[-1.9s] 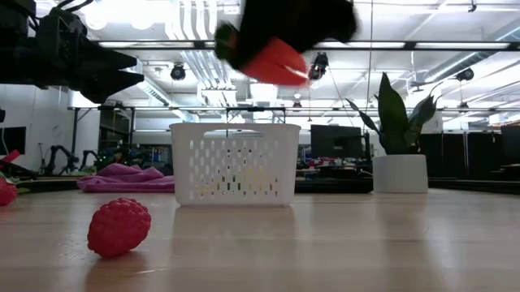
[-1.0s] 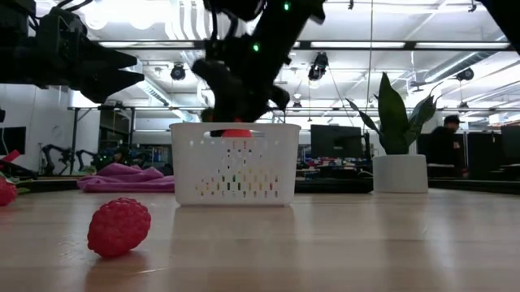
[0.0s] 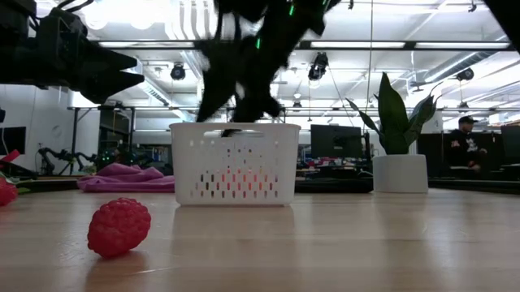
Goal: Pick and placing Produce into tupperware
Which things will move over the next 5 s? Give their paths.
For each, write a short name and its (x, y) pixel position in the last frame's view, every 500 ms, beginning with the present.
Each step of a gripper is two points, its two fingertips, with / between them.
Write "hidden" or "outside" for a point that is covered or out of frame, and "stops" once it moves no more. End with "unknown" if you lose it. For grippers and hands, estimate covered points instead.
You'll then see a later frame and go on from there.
red raspberry: (119, 227) (119, 227) (119, 227) (119, 227) (118, 227) (110, 229) (113, 213) (156, 127) (200, 42) (240, 101) (270, 147)
robot's right gripper: (199, 126)/(221, 137) outside/(195, 8) (113, 69)/(157, 107) (91, 216)/(152, 211) (87, 231)/(139, 222) (105, 221)/(127, 219) (101, 210)/(122, 209) (99, 180)/(119, 182) (194, 39)/(200, 43) (244, 113)/(248, 112) (269, 139)/(273, 138)

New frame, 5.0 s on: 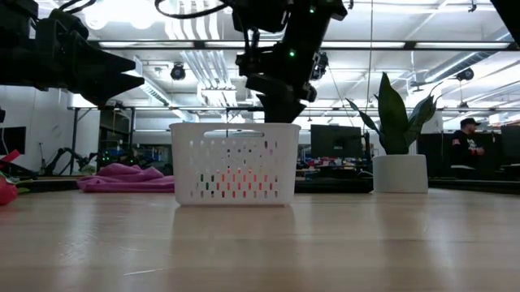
robot's left gripper: (142, 82)/(134, 69) (142, 82)/(134, 69) (142, 82)/(134, 69) (142, 82)/(134, 70) (142, 82)/(134, 69) (142, 83)/(136, 70) (142, 83)/(136, 71) (134, 7)/outside outside outside outside
robot's right gripper: (269, 139)/(273, 138) (203, 85)/(208, 97) outside/(242, 1) outside/(368, 6) (401, 45)/(400, 45) (414, 61)/(414, 61) (412, 68)/(412, 68) (412, 65)/(412, 65) (411, 58)/(411, 58) (411, 58)/(408, 60) (412, 57)/(408, 61)

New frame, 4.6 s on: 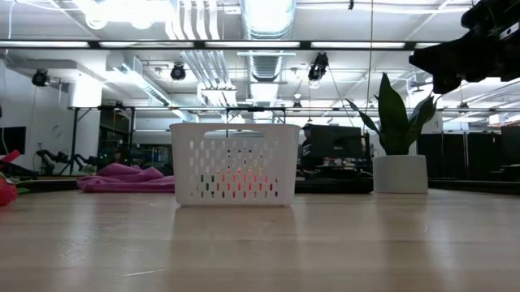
robot's left gripper: outside outside outside outside outside (144, 45)/(162, 30) (59, 96)/(88, 96) (29, 142)/(64, 140) (7, 163)/(43, 166) outside/(19, 196) outside/(11, 200)

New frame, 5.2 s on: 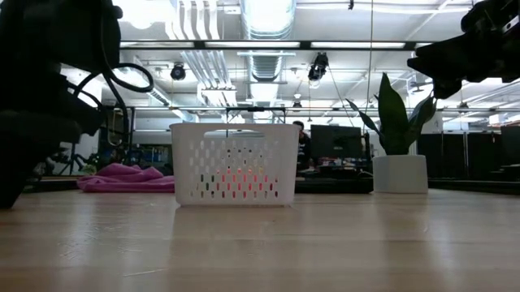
red strawberry with green leaves: hidden hidden (13, 192) (24, 191) (25, 191) (25, 192) (26, 193) (52, 171) (116, 116) (214, 62) (214, 101)
robot's left gripper: outside/(6, 199) outside/(1, 200) outside (8, 193)/(14, 197) (8, 193)/(14, 197) (12, 191)/(21, 198) (31, 190)/(42, 197) (38, 192)/(43, 195) (128, 111)/(134, 107) (218, 61)/(224, 54) (233, 119)/(239, 117)

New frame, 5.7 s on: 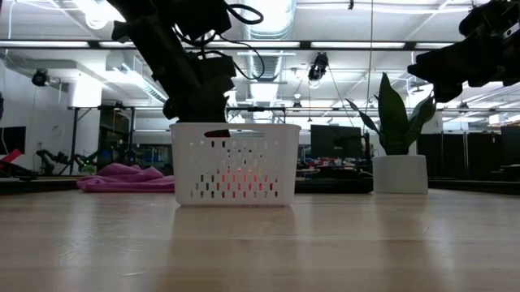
red strawberry with green leaves: (213, 156) (218, 185) stops
robot's left gripper: (220, 135)/(231, 134) (206, 27)/(203, 2) (0, 34)/(11, 4) outside outside outside outside outside outside (134, 69)/(152, 59) (231, 78)/(244, 72)

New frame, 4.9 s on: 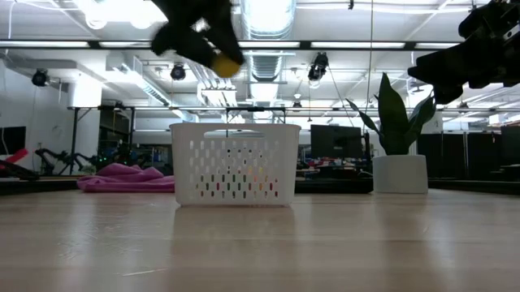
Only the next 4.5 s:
round yellow fruit: (226, 65) (223, 115) (220, 157) (221, 166) (221, 173) stops
robot's left gripper: (223, 63)/(237, 55) (229, 128)/(243, 127) (222, 137)/(239, 136) (194, 89)/(209, 71) outside outside outside outside outside outside

